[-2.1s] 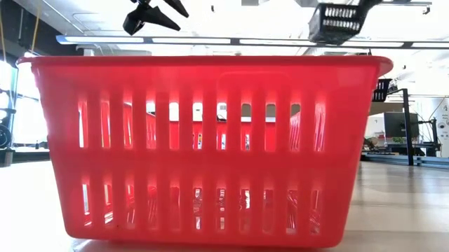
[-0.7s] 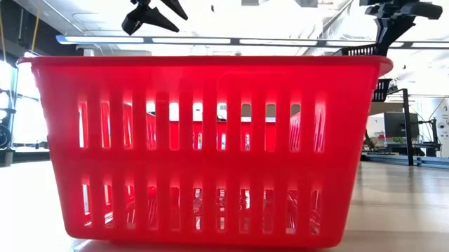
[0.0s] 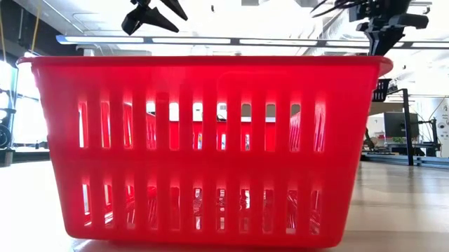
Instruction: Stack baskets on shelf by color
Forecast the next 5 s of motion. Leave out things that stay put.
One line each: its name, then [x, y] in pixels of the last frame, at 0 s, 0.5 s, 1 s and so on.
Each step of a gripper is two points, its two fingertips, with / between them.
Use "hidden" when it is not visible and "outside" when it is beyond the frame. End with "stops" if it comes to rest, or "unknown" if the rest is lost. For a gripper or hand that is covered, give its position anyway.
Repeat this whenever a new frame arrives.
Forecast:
black plastic basket: hidden [362, 80] [363, 83] [363, 83] [363, 83] [364, 83] [364, 84] [364, 84] [365, 85] [366, 88] [366, 88]
robot's right gripper: [372, 65]/[372, 65] [375, 67]/[375, 67] [377, 67]/[373, 66] [373, 54]/[370, 53] [377, 69]/[373, 68] [371, 59]/[368, 59] [370, 72]/[367, 71] [370, 69]/[367, 68] [367, 74]/[365, 73] [364, 70]/[363, 70] [337, 52]/[337, 55]

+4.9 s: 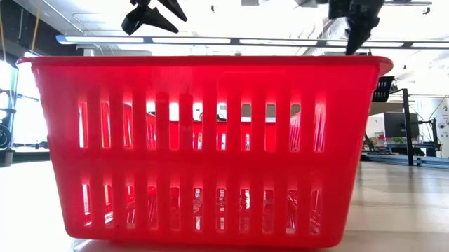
robot's left gripper: [178, 32]/[186, 22] [179, 31]/[186, 23] [179, 31]/[186, 23] [179, 31]/[185, 24] [178, 32]/[185, 25] [178, 32]/[185, 25] [175, 36]/[181, 29] [162, 48]/[168, 43] [143, 62]/[146, 60] [139, 64]/[142, 60] [136, 65]/[141, 60]
robot's right gripper: [347, 56]/[346, 59] [291, 31]/[290, 35] [269, 65]/[269, 65] [259, 80]/[259, 79] [245, 77]/[246, 76] [245, 81]/[248, 81] [241, 76]/[244, 77] [242, 53]/[247, 55] [234, 18]/[239, 26] outside outside

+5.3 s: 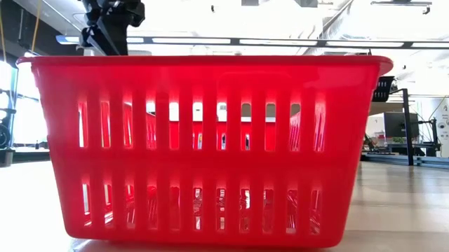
red plastic basket: [206, 150] [206, 150] [231, 139] [257, 128] [224, 92] [219, 43] [230, 43] [242, 43] [254, 46] [262, 60] [262, 68]
robot's right gripper: outside outside outside/[198, 55] [270, 136]/[256, 159] [255, 103]/[255, 105] [229, 0]/[229, 0] outside [233, 23]/[233, 23] [257, 43]/[257, 43] [268, 57]/[268, 57] [268, 70]/[268, 70]

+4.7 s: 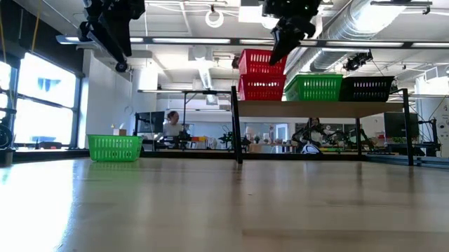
red plastic basket: [263, 65] [262, 71] [263, 73] [264, 81] [263, 84] stops
green plastic basket: [115, 148] [115, 148] [115, 148] [115, 148] [115, 148] [115, 148] [115, 148] [115, 148] [125, 144] [136, 129] [145, 101]
robot's left gripper: [124, 62]/[130, 57] [124, 62]/[130, 57] [124, 62]/[130, 57] [124, 62]/[130, 57] [109, 76]/[118, 74] [97, 105]/[109, 105] [90, 126]/[104, 126] [82, 140]/[96, 140] [104, 145]/[105, 145] [120, 125]/[120, 125] [137, 96]/[137, 96]
robot's right gripper: [270, 64]/[270, 64] [268, 71]/[268, 71] [268, 71]/[268, 71] [265, 62]/[265, 62] [259, 28]/[261, 30] [256, 16]/[257, 18] [256, 16]/[257, 17] [256, 16]/[256, 17] [253, 8]/[253, 12] outside/[240, 5] outside

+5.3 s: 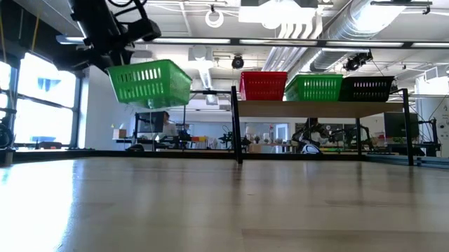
green plastic basket: [150, 84] [145, 87] [155, 82] [167, 74] [174, 75] [180, 82] [190, 79] [201, 55] [221, 15] [261, 0] [296, 10]
robot's left gripper: [132, 92]/[132, 92] [125, 97]/[125, 97] [136, 94]/[136, 94] [150, 87]/[150, 87] [158, 83]/[158, 83] [158, 86]/[165, 82] [160, 77]/[170, 68] [156, 59]/[163, 52] stops
robot's right gripper: outside outside [163, 32]/[162, 36] [169, 48]/[169, 51] [181, 59]/[181, 61] [187, 66]/[187, 66] [206, 78]/[206, 78] [207, 30]/[207, 30] outside outside outside

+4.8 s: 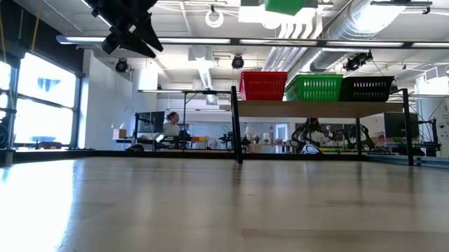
green plastic basket: [288, 0] [309, 24] [312, 61] [311, 67] [311, 74] [313, 76] [312, 86] stops
robot's left gripper: [155, 56]/[162, 51] [155, 56]/[161, 51] [155, 56]/[162, 51] [155, 56]/[162, 51] [155, 56]/[162, 51] [153, 58]/[160, 53] [148, 65]/[154, 58] [109, 69]/[115, 61] [59, 63]/[64, 54] outside/[7, 43] outside
robot's right gripper: outside [320, 13]/[320, 13] [323, 51]/[323, 51] [321, 58]/[321, 58] [320, 66]/[320, 66] [321, 65]/[319, 65] [318, 47]/[318, 49] [306, 30]/[308, 35] [283, 3]/[286, 11] [279, 6]/[280, 14] [282, 6]/[281, 13]

